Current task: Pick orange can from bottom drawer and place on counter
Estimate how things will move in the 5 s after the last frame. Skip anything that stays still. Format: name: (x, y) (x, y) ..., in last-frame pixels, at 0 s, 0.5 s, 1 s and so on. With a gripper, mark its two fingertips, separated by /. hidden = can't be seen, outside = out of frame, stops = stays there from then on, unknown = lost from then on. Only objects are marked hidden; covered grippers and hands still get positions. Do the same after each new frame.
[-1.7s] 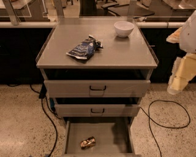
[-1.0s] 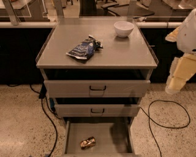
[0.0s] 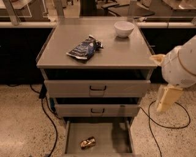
robot gripper: (150, 58)/(159, 113) (143, 72)/(153, 121) (136, 86)/(146, 130) (131, 97)/(141, 138) (128, 102)/(138, 141) (122, 107)/(130, 144) (116, 113)/(124, 147) (112, 118)/(119, 150) (109, 119)/(116, 151) (101, 118)/(109, 148) (94, 120)/(102, 149)

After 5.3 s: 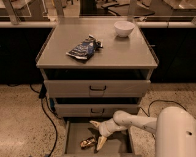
orange can: (88, 143) (88, 143) (88, 143) (88, 143) (88, 143) (88, 143) (88, 143) (87, 143) (86, 143) (85, 142) (84, 139)
robot gripper: (90, 121)/(98, 150) (87, 126)/(95, 154) (83, 130)/(93, 156) (83, 129)/(91, 156) (81, 129)/(89, 155) (83, 129)/(92, 154) (84, 129)/(95, 152) (82, 129)/(93, 152) (81, 129)/(91, 151) (80, 131)/(88, 149) (81, 135)/(86, 145)

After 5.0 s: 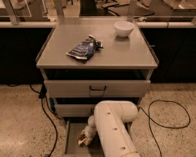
orange can: (84, 139) (84, 139) (84, 139) (84, 139) (86, 139) (88, 137) (89, 136) (91, 135) (96, 135) (96, 135) (100, 132)
robot gripper: (81, 135)/(86, 145) (80, 136)/(85, 145) (80, 136)/(85, 145) (81, 135)/(86, 145) (83, 134)/(89, 144) (85, 132)/(90, 143) (86, 132)/(92, 143) (88, 130)/(93, 141) (94, 130)/(99, 141) (94, 129)/(99, 141) (97, 127)/(102, 139)

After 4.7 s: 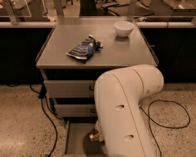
orange can: (97, 135) (101, 131) (103, 128) (104, 126) (105, 121) (105, 114) (104, 105) (104, 94) (103, 84) (103, 79) (103, 61)
robot gripper: (95, 129)/(100, 141) (98, 126)/(103, 138) (100, 123)/(105, 136) (102, 121)/(106, 134) (102, 115)/(107, 128) (102, 108)/(108, 121) (102, 98)/(108, 112) (101, 87)/(107, 102) (100, 77)/(107, 92) (100, 71)/(107, 88) (100, 52)/(108, 69)

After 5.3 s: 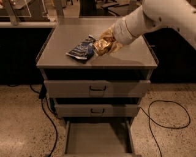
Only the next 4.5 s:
orange can: (104, 46) (105, 38) (107, 30) (112, 37) (116, 43) (116, 48) (116, 50) (116, 50) (117, 49) (118, 50)
robot gripper: (100, 36)/(108, 54) (102, 29)/(110, 46) (104, 23)/(111, 38) (109, 29)/(115, 45) (113, 36)/(119, 52) (113, 41)/(119, 57) (113, 43)/(119, 59) (113, 42)/(118, 58) (113, 35)/(120, 61) (113, 28)/(122, 64)

